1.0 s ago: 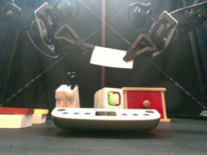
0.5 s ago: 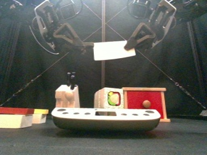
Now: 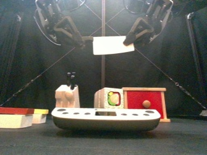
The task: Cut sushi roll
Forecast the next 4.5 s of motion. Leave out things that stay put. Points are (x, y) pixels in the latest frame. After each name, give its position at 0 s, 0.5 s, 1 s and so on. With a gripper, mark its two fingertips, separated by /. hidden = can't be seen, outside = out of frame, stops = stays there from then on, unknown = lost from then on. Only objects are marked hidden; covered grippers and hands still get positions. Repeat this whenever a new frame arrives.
toy cleaver with white blade and black handle: (110, 45) (108, 42) (105, 50) (105, 53) (104, 60) (102, 73) (102, 79) (102, 84) (103, 91) (102, 96)
left gripper: (83, 47)/(85, 44) (81, 44)/(83, 41) (78, 50)/(80, 48) (78, 53)/(80, 51) (76, 60)/(78, 57) (73, 73)/(75, 70) (71, 80)/(74, 77) (71, 85)/(73, 82) (70, 92)/(73, 89) (69, 95)/(72, 92)
right gripper: (125, 44)/(124, 42) (123, 41)/(122, 39) (119, 51)/(118, 49) (120, 54)/(119, 52) (120, 62)/(119, 60) (119, 75)/(118, 73) (120, 81)/(119, 79) (120, 86)/(119, 84) (123, 93)/(122, 91) (123, 100)/(122, 97)

